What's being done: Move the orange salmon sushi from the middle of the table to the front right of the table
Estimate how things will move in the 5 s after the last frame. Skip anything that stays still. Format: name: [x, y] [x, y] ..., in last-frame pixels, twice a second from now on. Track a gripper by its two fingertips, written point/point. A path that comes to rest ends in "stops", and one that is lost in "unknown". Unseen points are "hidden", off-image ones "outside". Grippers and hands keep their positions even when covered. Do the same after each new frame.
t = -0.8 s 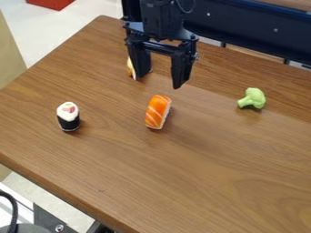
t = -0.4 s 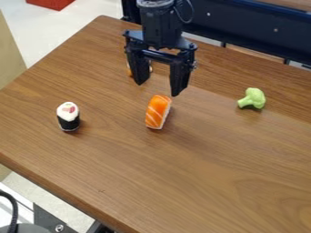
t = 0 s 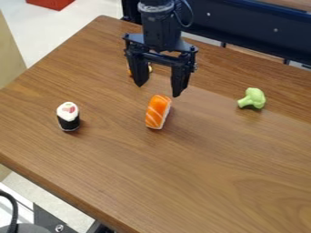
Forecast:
orange salmon sushi: [158, 112] [158, 112] [157, 112] [154, 111] [151, 112] [149, 114] [155, 117] [175, 122] [195, 128] [207, 148] [210, 172]
black robot gripper: [139, 87]/[175, 97] [134, 93]/[170, 103] [131, 99]/[167, 108] [131, 105]/[165, 113] [133, 113]/[164, 119] [135, 118]/[161, 124] [143, 123]/[167, 129] [161, 129]/[187, 138] [179, 134]/[207, 146] [190, 152]/[218, 167] [193, 174]/[220, 190]

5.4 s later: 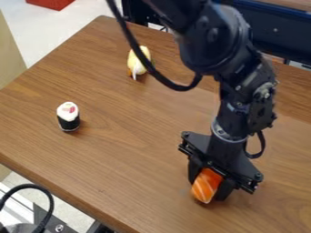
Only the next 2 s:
black robot gripper: [192, 184]/[219, 200] [185, 173]/[222, 196] [170, 163]/[209, 185] [154, 130]/[193, 146] [142, 97]/[180, 107]

